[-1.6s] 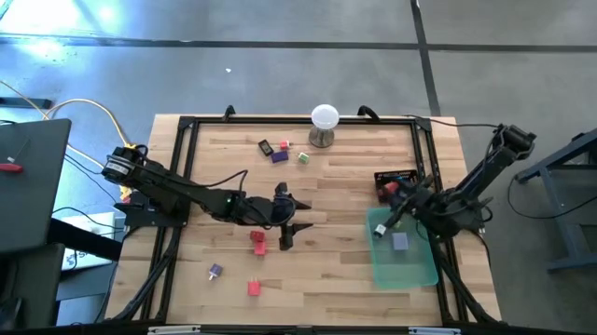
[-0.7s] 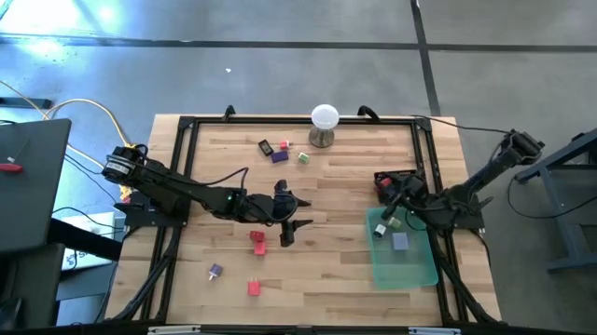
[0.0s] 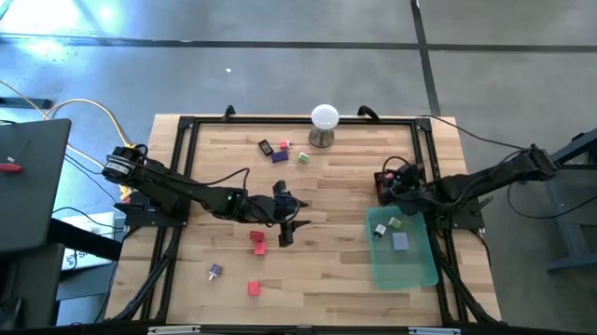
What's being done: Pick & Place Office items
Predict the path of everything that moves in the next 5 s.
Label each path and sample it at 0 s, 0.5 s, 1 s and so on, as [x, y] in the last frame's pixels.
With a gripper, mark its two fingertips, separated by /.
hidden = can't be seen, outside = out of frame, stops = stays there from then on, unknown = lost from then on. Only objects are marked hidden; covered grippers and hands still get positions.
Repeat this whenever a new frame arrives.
red block: [388, 181] hidden hidden hidden [404, 187] stops
robot's left gripper: [309, 206]/[311, 221] [309, 206]/[311, 221] [309, 206]/[311, 221] [309, 206]/[311, 221] [295, 196]/[297, 211] [260, 161]/[262, 175] [255, 149]/[262, 158] [251, 154]/[259, 162] [249, 154]/[258, 161] [250, 154]/[262, 165] [258, 145]/[273, 152]
robot's right gripper: [379, 174]/[385, 171] [391, 179]/[397, 176] [388, 182]/[403, 177] [382, 179]/[399, 172] [358, 198]/[368, 184] [348, 208]/[356, 192] [343, 207]/[351, 191] stops

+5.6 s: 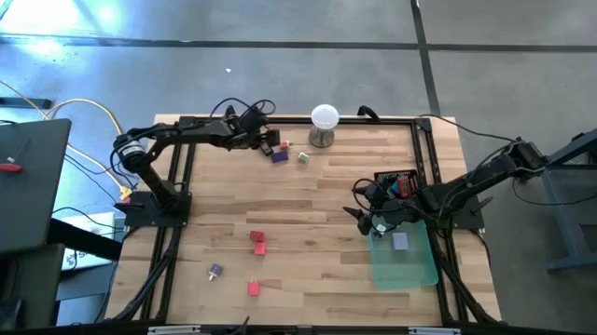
robot's left gripper: [259, 141]/[275, 140] [256, 144]/[272, 138] [253, 145]/[269, 138] [256, 155]/[271, 146] [260, 147]/[276, 146] [261, 147]/[277, 147] [258, 149]/[274, 148] [258, 150]/[273, 148] [260, 150]/[275, 149] [256, 146]/[272, 145] [255, 151]/[271, 148]

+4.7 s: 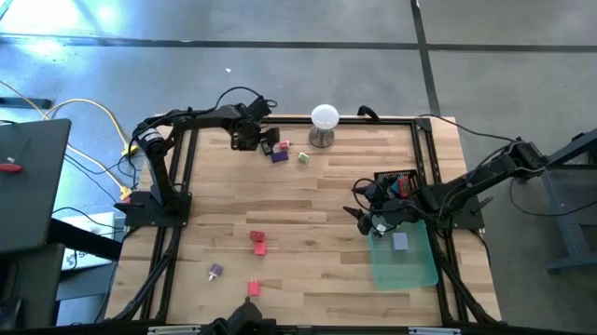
robot's left gripper: [256, 149]/[273, 147] [255, 150]/[272, 147] [258, 149]/[274, 145] [248, 156]/[265, 152] [238, 158]/[256, 158] [231, 158]/[248, 164] [234, 159]/[251, 166] [236, 158]/[253, 165] [236, 155]/[252, 163] [241, 157]/[253, 162] [245, 158]/[252, 162]

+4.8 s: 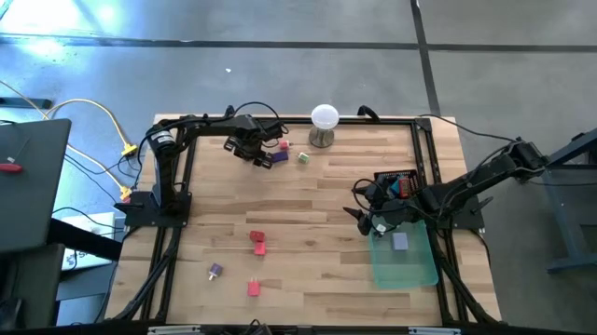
small black rectangular block: [262, 153] [262, 153] [263, 153] [263, 153] [264, 154] [265, 154] [265, 153] [266, 152] [267, 151] [270, 154] [286, 183]
robot's left gripper: [244, 158]/[252, 162] [244, 158]/[252, 162] [242, 159]/[253, 164] [241, 160]/[253, 165] [242, 159]/[255, 163] [243, 158]/[255, 162] [244, 154]/[257, 158] [245, 150]/[257, 154] [250, 147]/[259, 151] [253, 149]/[259, 152] [283, 173]/[286, 180]

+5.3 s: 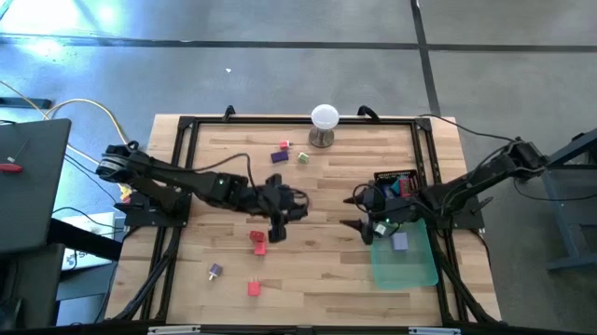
small black rectangular block: [298, 213] [318, 226] [324, 234] [326, 237] [326, 238] [326, 238] [326, 238] [331, 233] [352, 213] [373, 193] [382, 184]
robot's left gripper: [300, 205]/[301, 214] [320, 224]/[319, 232] [326, 231]/[325, 240] [329, 232]/[327, 241] [329, 234]/[327, 244] [329, 233]/[327, 246] [329, 231]/[326, 245] [330, 226]/[325, 252] [322, 220]/[319, 245] [317, 220]/[315, 245] [315, 221]/[312, 245]
robot's right gripper: [339, 222]/[342, 204] [326, 240]/[327, 217] [323, 244]/[323, 222] [324, 245]/[323, 229] [324, 243]/[323, 231] [324, 243]/[323, 232] [324, 243]/[323, 232] [324, 240]/[324, 230] [351, 193]/[356, 186] [366, 185]/[372, 179] [377, 178]/[384, 173]

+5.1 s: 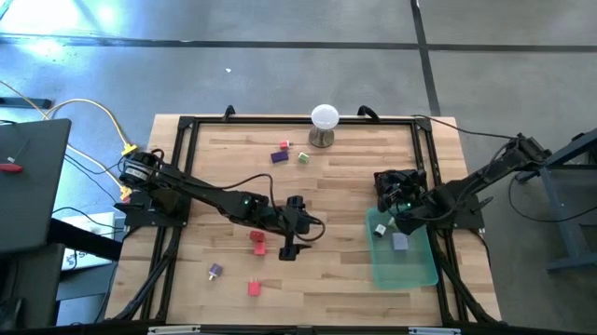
small black rectangular block: [383, 182] hidden hidden hidden hidden hidden hidden [396, 181] stops
robot's left gripper: [315, 223]/[312, 247] [315, 225]/[311, 249] [315, 225]/[311, 250] [315, 225]/[311, 249] [299, 216]/[299, 239] [284, 186]/[288, 210] [285, 189]/[289, 211] [285, 189]/[289, 211] [285, 189]/[289, 211] [284, 196]/[287, 218] [264, 192]/[261, 214]
robot's right gripper: [378, 178]/[385, 173] [383, 177]/[391, 173] [384, 178]/[396, 173] [397, 179]/[403, 177] [391, 179]/[392, 178] [370, 185]/[371, 185] [355, 198]/[356, 198] [351, 198]/[351, 198] [342, 211]/[342, 210] [340, 200]/[348, 191] [338, 202]/[347, 191]

